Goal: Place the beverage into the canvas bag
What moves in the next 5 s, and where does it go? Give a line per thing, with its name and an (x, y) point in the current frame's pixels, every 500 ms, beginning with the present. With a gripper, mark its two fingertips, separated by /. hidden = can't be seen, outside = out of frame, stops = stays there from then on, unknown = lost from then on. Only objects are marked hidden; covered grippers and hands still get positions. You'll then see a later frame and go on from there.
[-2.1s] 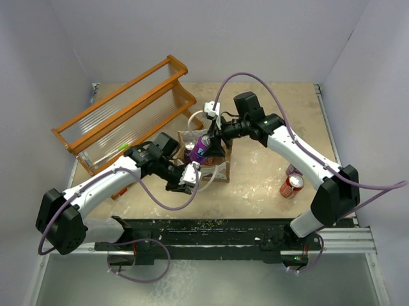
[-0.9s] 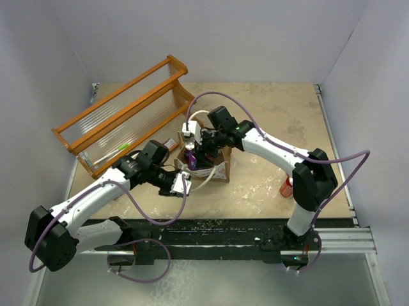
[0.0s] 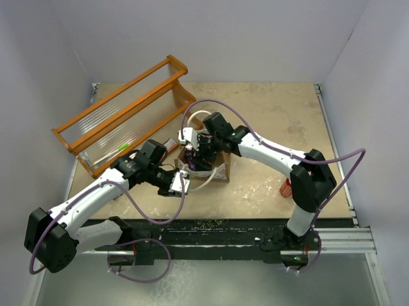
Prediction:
robot's right gripper: (195, 169)/(196, 154) (194, 171)/(196, 157) (193, 172)/(194, 157) (192, 173)/(193, 156) (192, 171)/(193, 154) (192, 164)/(193, 145) (215, 146)/(221, 128) (268, 139)/(286, 126) (290, 157)/(310, 149) (294, 167)/(313, 161) (293, 168)/(307, 163)

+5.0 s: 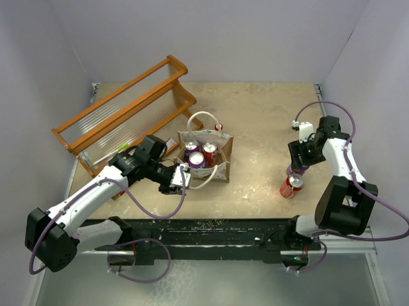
purple soda can: (297, 166) (296, 153) (278, 123) (230, 124) (210, 144) (212, 145) (211, 144) (211, 142) (217, 142) (224, 142) (224, 143)
robot's left gripper: (190, 183)/(186, 194) (190, 181)/(186, 195) (192, 172)/(188, 189) (193, 181)/(191, 188) (190, 189)/(190, 189) (189, 191)/(189, 191) (186, 177)/(181, 192) (196, 162)/(190, 182) (196, 173)/(195, 176) (196, 177)/(195, 177) (195, 178)/(195, 178)
robot's right gripper: (293, 168)/(307, 163) (296, 152)/(311, 146) (271, 126)/(283, 114) (223, 134)/(228, 118) (215, 147)/(219, 132) (217, 147)/(222, 132) (215, 147)/(219, 132) (213, 145)/(218, 130) (220, 143)/(226, 128) (228, 147)/(233, 131) (228, 145)/(230, 129)

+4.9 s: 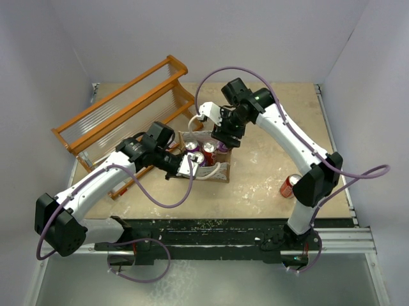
purple soda can: (224, 143) (224, 143) (223, 143) (222, 143) (221, 142) (221, 142) (220, 144) (220, 149) (220, 152) stops
robot's right gripper: (228, 145)/(231, 129) (231, 146)/(233, 130) (233, 146)/(235, 131) (229, 145)/(231, 130) (228, 145)/(231, 130) (227, 144)/(230, 129) (224, 146)/(227, 130) (222, 152)/(224, 137) (222, 155)/(224, 140) (223, 152)/(224, 136) (222, 156)/(221, 140)

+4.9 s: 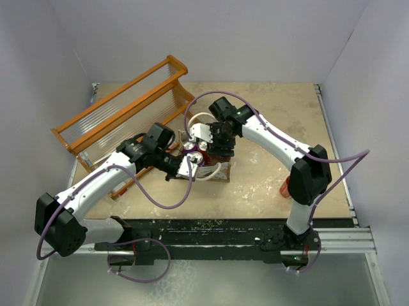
robot's right gripper: (223, 155)/(221, 140) (222, 157)/(221, 142) (221, 160)/(221, 145) (220, 160)/(220, 144) (218, 157)/(219, 139) (218, 151)/(219, 132) (219, 141)/(223, 121) (253, 146)/(263, 126) (280, 172)/(294, 156) (286, 184)/(302, 168) (289, 192)/(302, 178)

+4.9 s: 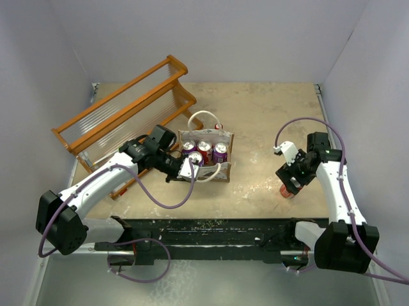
red cola can: (291, 186) (291, 187) (289, 172) (286, 147) (261, 133) (238, 137) (214, 147) (211, 152) (211, 156) (210, 159) (210, 161)
robot's right gripper: (288, 190)/(302, 175) (289, 190)/(300, 179) (288, 180)/(298, 169) (288, 153)/(299, 141) (262, 138)/(271, 122) (237, 137)/(242, 121) (214, 147)/(217, 131) (212, 153)/(213, 138) (214, 156)/(215, 141) (212, 162)/(214, 147) (212, 165)/(213, 150)

